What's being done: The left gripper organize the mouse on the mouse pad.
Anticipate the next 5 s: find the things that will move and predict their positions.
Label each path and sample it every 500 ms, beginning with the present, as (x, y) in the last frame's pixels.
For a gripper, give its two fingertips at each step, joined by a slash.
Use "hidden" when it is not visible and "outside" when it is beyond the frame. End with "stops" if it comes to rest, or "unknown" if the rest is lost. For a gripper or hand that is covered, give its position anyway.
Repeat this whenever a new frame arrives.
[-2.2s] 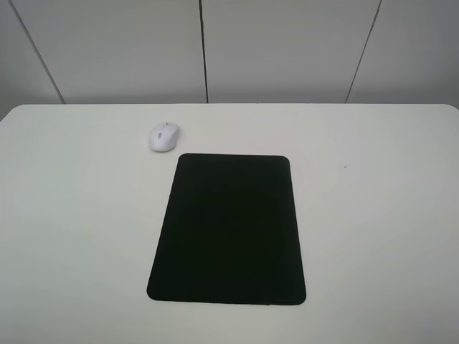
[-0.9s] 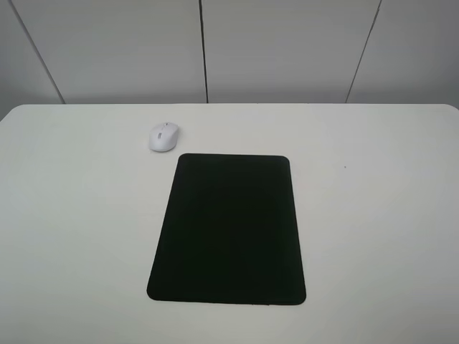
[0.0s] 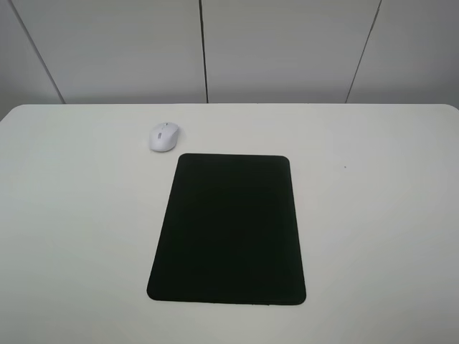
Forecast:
white computer mouse: (164, 137) (164, 137) (164, 137) (164, 137) (164, 137) (164, 137) (164, 137) (164, 137) (163, 137) (160, 138) (155, 129)
left gripper: outside outside (85, 105)/(126, 106) (110, 116)/(149, 117) (130, 126)/(166, 128) (138, 130)/(173, 131) (148, 135)/(182, 136) (149, 141)/(181, 143) (150, 140)/(178, 143) (147, 142)/(175, 144) (140, 134)/(171, 136)

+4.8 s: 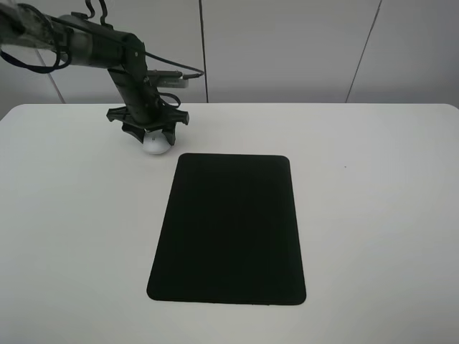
white computer mouse: (157, 139) (160, 119) (187, 134) (214, 180) (224, 195) (226, 195) (225, 198) stops
left gripper: (143, 143)/(172, 145) (144, 124)/(178, 126) (170, 140)/(208, 142) (196, 184)/(234, 187) (206, 196)/(243, 198) (208, 196)/(244, 197) (208, 199)/(243, 200) (205, 201)/(243, 203) (198, 199)/(246, 201) (188, 174)/(244, 176) (161, 137)/(227, 145)

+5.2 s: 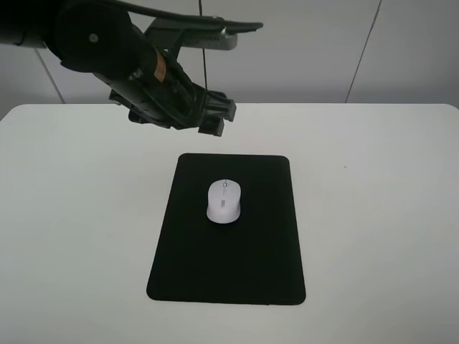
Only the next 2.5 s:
left gripper: (147, 123)/(217, 135) (34, 104)/(115, 115) outside outside outside outside

